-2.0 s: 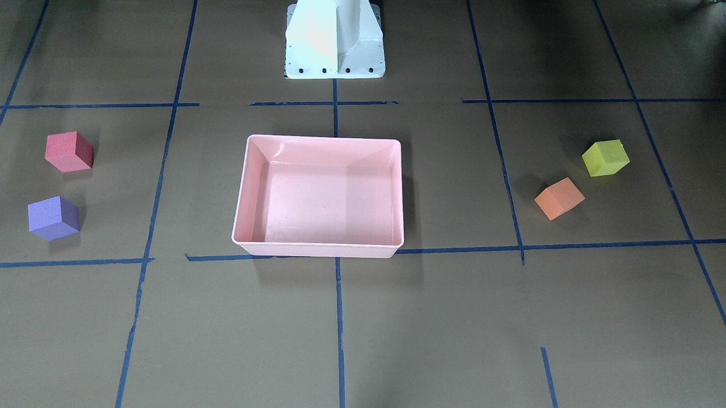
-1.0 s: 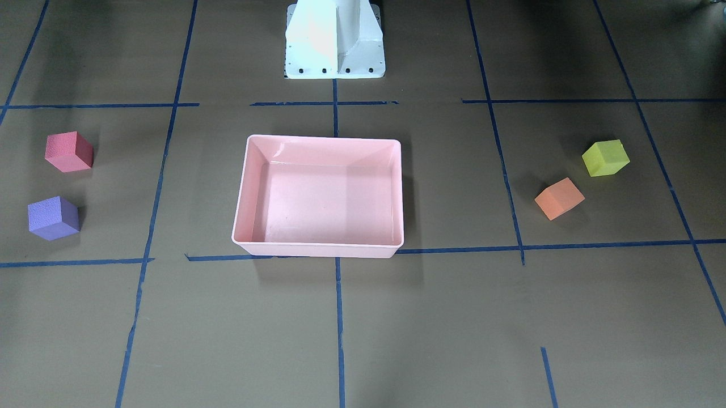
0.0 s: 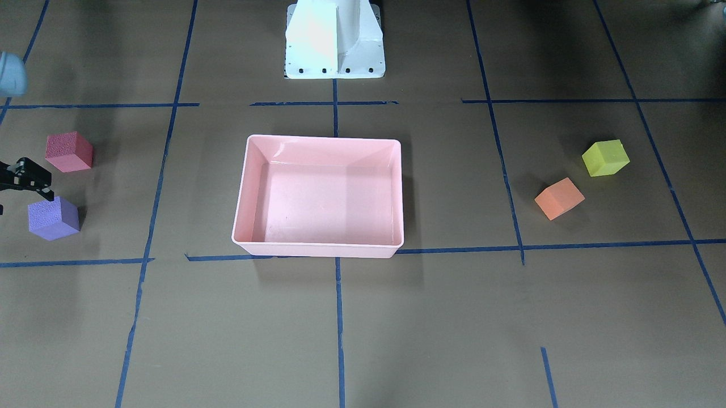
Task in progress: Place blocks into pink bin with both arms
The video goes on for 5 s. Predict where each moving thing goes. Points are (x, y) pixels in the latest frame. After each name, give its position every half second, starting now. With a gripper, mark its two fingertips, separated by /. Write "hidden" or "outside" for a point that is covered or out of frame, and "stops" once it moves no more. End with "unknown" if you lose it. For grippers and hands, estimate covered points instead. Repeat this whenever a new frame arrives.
purple block: (53, 218) (53, 218) (62, 221) (76, 225) (136, 221) (209, 206) (309, 166) (308, 170) (304, 177) stops
robot's left gripper: outside outside outside outside outside outside outside outside outside outside/(684, 147) (656, 167)/(615, 157)
robot's right gripper: (51, 198)/(4, 211) (71, 205)/(26, 218) (86, 207)/(43, 220) (94, 219)/(65, 228) (137, 227)/(107, 235) (239, 202)/(208, 204) (329, 163)/(299, 162) (340, 155)/(294, 151) (294, 169)/(244, 169) (145, 194)/(88, 206) outside

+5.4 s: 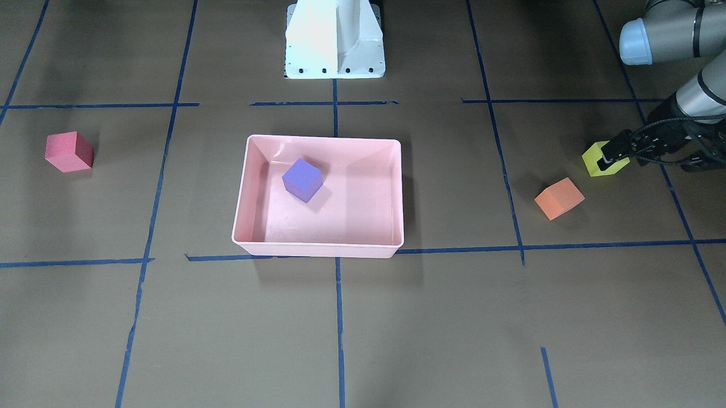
orange block: (559, 198) (559, 198) (559, 198) (559, 198) (559, 198) (547, 200) (527, 204) (461, 198) (374, 183) (355, 189) (339, 196)
robot's left gripper: (637, 164)/(600, 167) (604, 172)/(570, 185) (587, 182)/(553, 196) (579, 188)/(546, 201) (572, 188)/(539, 200) (557, 191)/(535, 198) (539, 195)/(518, 200) (465, 195)/(440, 196) (380, 178)/(352, 179) (383, 166)/(338, 167) (393, 161)/(349, 161)

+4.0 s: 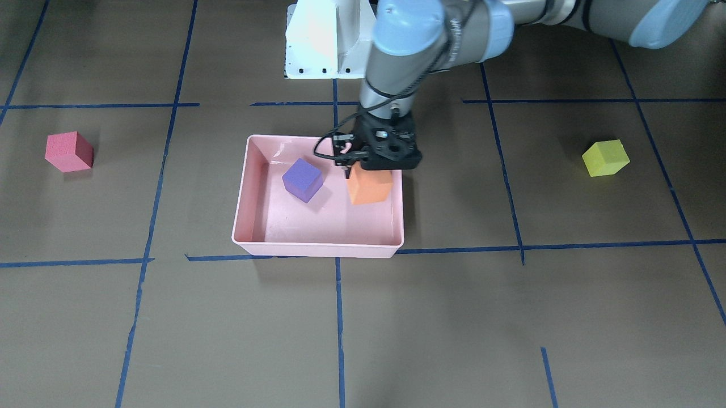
orange block: (370, 182) (354, 189) (339, 196) (328, 201) stops
red block: (69, 151) (69, 151) (69, 151) (69, 151) (69, 151) (69, 151) (72, 150) (77, 150) (136, 154) (198, 158) (260, 162)
robot's left gripper: (379, 177)/(349, 178) (384, 165)/(339, 166) (394, 161)/(349, 161) (394, 161)/(350, 161) (397, 161)/(353, 162) (398, 161)/(354, 162) (398, 161)/(355, 162) (412, 165)/(368, 164) (478, 179)/(433, 170) (586, 189)/(540, 174) (642, 170)/(596, 155)
robot's right gripper: outside outside outside (36, 133)/outside (70, 136)/(29, 145) (81, 143)/(40, 152) (90, 150)/(51, 159) (96, 151)/(69, 158) (115, 147)/(88, 155) (185, 150)/(154, 153) (278, 162)/(245, 160)

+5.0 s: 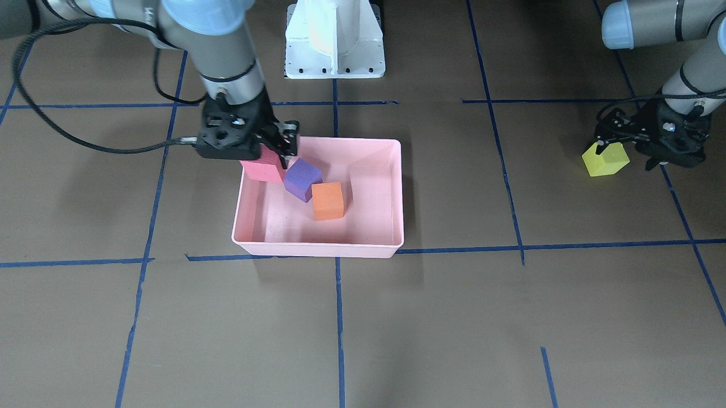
red block: (264, 162) (272, 179) (280, 195) (286, 206) stops
yellow block: (606, 158) (606, 158) (606, 158) (606, 158) (606, 158) (606, 158) (589, 157) (573, 156) (528, 162) (454, 165) (399, 172)
robot's left gripper: (644, 169)/(598, 154) (657, 152)/(612, 140) (666, 137)/(623, 130) (655, 142)/(618, 142) (632, 149)/(597, 152) (623, 159)/(589, 161) (608, 164)/(586, 166) (588, 159)/(566, 158) (541, 171)/(516, 171) (454, 165)/(427, 168) (388, 161)/(351, 168)
robot's right gripper: (282, 164)/(248, 162) (307, 180)/(260, 177) (256, 196)/(205, 197) (177, 201)/(122, 208) (148, 196)/(92, 205) (144, 193)/(89, 203) (139, 189)/(84, 198) (62, 185)/(4, 200) outside outside outside

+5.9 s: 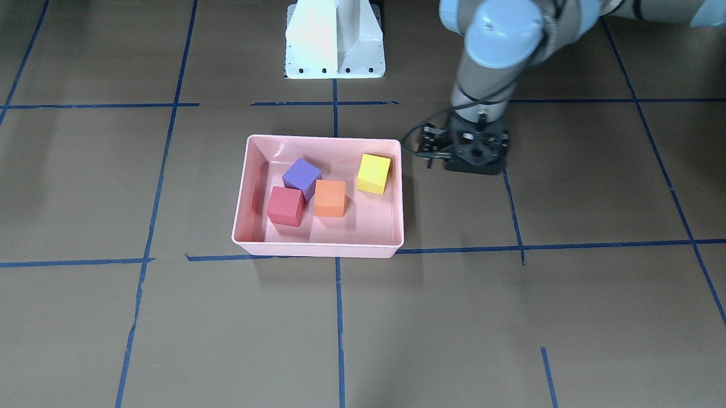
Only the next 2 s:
robot's left gripper: (476, 172)/(431, 167) (636, 194)/(585, 180) outside outside outside

